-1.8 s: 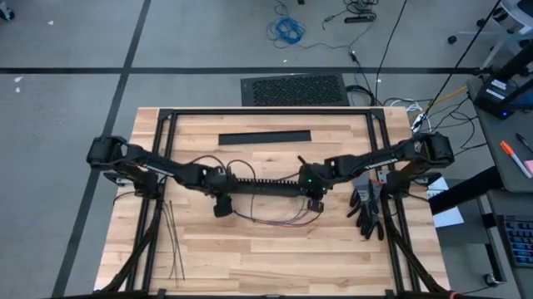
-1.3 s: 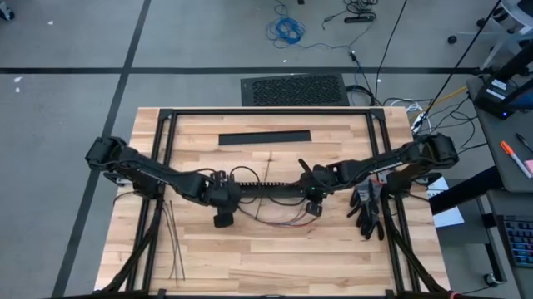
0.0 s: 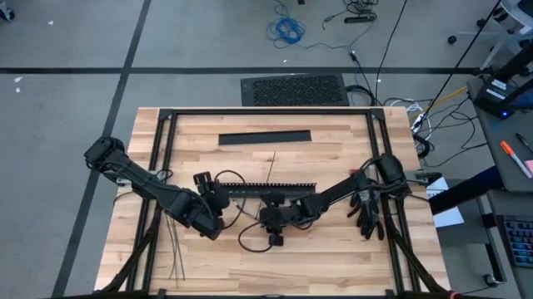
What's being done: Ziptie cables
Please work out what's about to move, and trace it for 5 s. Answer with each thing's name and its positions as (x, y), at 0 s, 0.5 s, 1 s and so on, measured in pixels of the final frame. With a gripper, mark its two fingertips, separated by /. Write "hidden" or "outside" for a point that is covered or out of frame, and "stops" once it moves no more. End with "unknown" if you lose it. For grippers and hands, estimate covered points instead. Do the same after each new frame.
bundle of coloured wires: (276, 218) (274, 218) (273, 220) (272, 220) (271, 220) (272, 218) (272, 218) (270, 212) (267, 209) (266, 206) (266, 203)
black zip tie: (266, 186) (265, 185) (261, 189) (257, 183) (253, 184) (261, 184) (265, 191) (266, 181) (270, 177) (279, 174) (287, 172)
robot's left gripper: (219, 188)/(222, 200) (223, 197)/(226, 208) (234, 207)/(234, 220) (238, 213)/(237, 225) (240, 209)/(240, 221) (241, 211)/(241, 213) (240, 211)/(240, 211) (234, 201)/(234, 201) (238, 193)/(238, 193) (243, 188)/(243, 188) (248, 187)/(248, 187)
robot's right gripper: (261, 225)/(261, 218) (265, 220)/(265, 220) (270, 226)/(270, 226) (265, 217)/(265, 217) (263, 224)/(263, 224) (267, 223)/(267, 223) (267, 224)/(267, 221) (273, 222)/(274, 210) (270, 225)/(274, 213) (268, 216)/(277, 207) (267, 208)/(277, 201)

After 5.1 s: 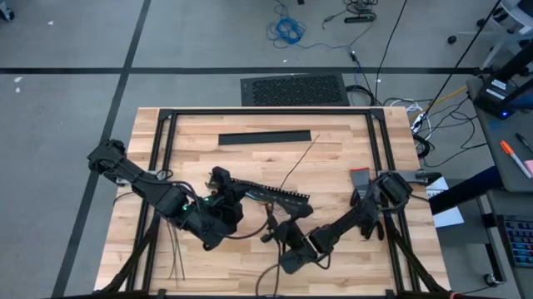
bundle of coloured wires: (266, 203) (263, 199) (261, 198) (260, 198) (258, 191) (259, 190) (259, 190) (259, 190) (262, 191) stops
black zip tie: (287, 172) (279, 172) (270, 171) (260, 169) (247, 168) (252, 165) (253, 164) (254, 163) (255, 162) stops
robot's left gripper: (248, 187)/(248, 188) (244, 187)/(244, 187) (229, 179)/(229, 179) (222, 179)/(223, 179) (219, 170)/(219, 170) (224, 173)/(224, 173) (226, 177)/(226, 177) (223, 179)/(223, 179) (223, 181)/(224, 185) (223, 183)/(224, 187) (227, 184)/(228, 188)
robot's right gripper: (267, 205)/(277, 198) (270, 196)/(272, 195) (272, 200)/(272, 200) (275, 200)/(275, 200) (276, 187)/(276, 187) (291, 191)/(291, 191) (294, 188)/(294, 188) (290, 198)/(290, 198) (291, 192)/(293, 186) (293, 197)/(295, 191) (292, 188)/(294, 182)

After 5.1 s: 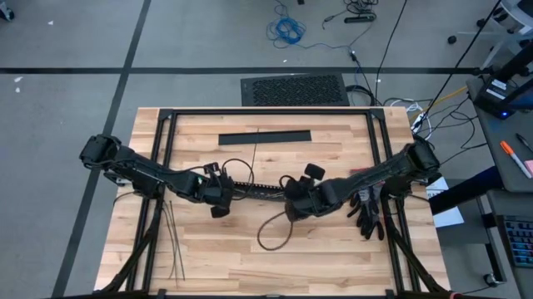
black zip tie: (254, 159) (255, 158) (256, 157) (256, 157) (256, 157) (255, 158) (250, 164) (247, 168) stops
robot's left gripper: (227, 184)/(228, 188) (238, 188)/(239, 192) (240, 188)/(240, 192) (238, 177)/(239, 181) (243, 164)/(243, 168) (240, 157)/(240, 161) (238, 178)/(238, 182) (241, 182)/(241, 186) (239, 178)/(239, 183) (240, 187)/(240, 192) (243, 187)/(244, 192)
robot's right gripper: (292, 189)/(295, 183) (278, 197)/(280, 193) (266, 195)/(267, 193) (285, 207)/(285, 207) (273, 207)/(273, 207) (273, 209)/(273, 209) (272, 210)/(272, 210) (267, 198)/(267, 198) (262, 176)/(262, 176) (257, 182)/(258, 177) (255, 185)/(256, 178)

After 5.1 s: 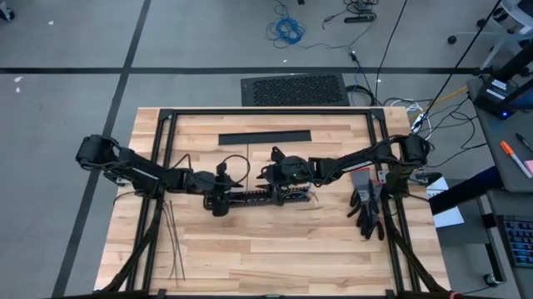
black zip tie: (247, 168) (247, 168) (248, 168) (249, 167) (248, 168) (249, 168) (250, 168) (247, 174) (245, 177) (249, 180) (254, 178)
robot's left gripper: (243, 188)/(243, 194) (242, 189)/(242, 195) (245, 188)/(245, 194) (245, 190)/(245, 191) (245, 193)/(245, 193) (245, 192)/(245, 193) (247, 194)/(247, 194) stops
robot's right gripper: (256, 185)/(256, 178) (256, 186)/(256, 179) (255, 185)/(255, 178) (251, 183)/(252, 177) (249, 183)/(250, 177) (247, 178)/(247, 175) (249, 176)/(250, 173) (247, 182)/(247, 181) stops

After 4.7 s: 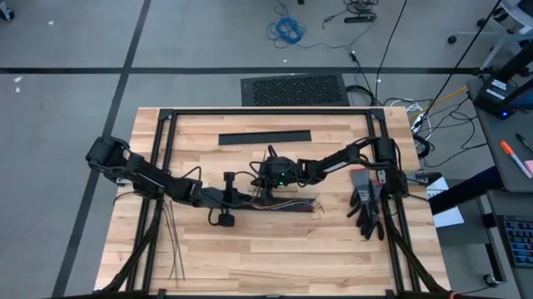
black zip tie: (252, 183) (255, 174) (257, 171) (257, 170) (255, 171) (254, 172) (255, 171) (254, 170) (257, 175) stops
robot's right gripper: (250, 183)/(250, 183) (247, 183)/(248, 180) (254, 188)/(254, 184) (255, 192)/(255, 192) (254, 193)/(254, 193) (253, 194)/(253, 194) (252, 194)/(252, 194) (252, 191)/(252, 191) (256, 187)/(256, 187) (256, 186)/(256, 186) (254, 192)/(254, 192)

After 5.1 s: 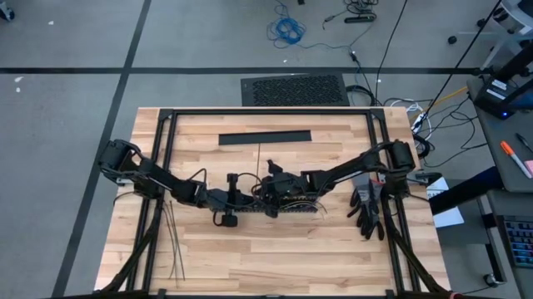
black zip tie: (258, 173) (256, 178) (261, 180) (263, 183) (266, 179) (261, 178) (263, 176) (263, 172) (262, 169) stops
robot's left gripper: (251, 201)/(251, 201) (251, 202)/(251, 202) (251, 196)/(251, 196) (252, 194)/(252, 194) (253, 193)/(253, 193) (254, 194)/(254, 194) (255, 193)/(255, 193) (255, 194)/(255, 194) (258, 191)/(258, 198) (235, 170)/(239, 180) (215, 161)/(220, 170)
robot's right gripper: (253, 192)/(253, 192) (252, 194)/(252, 194) (254, 195)/(254, 195) (254, 196)/(254, 196) (253, 193)/(253, 193) (252, 195)/(252, 195) (253, 192)/(252, 190) (254, 175)/(256, 164) (257, 168)/(259, 159) (280, 180)/(283, 172) (313, 172)/(317, 167)

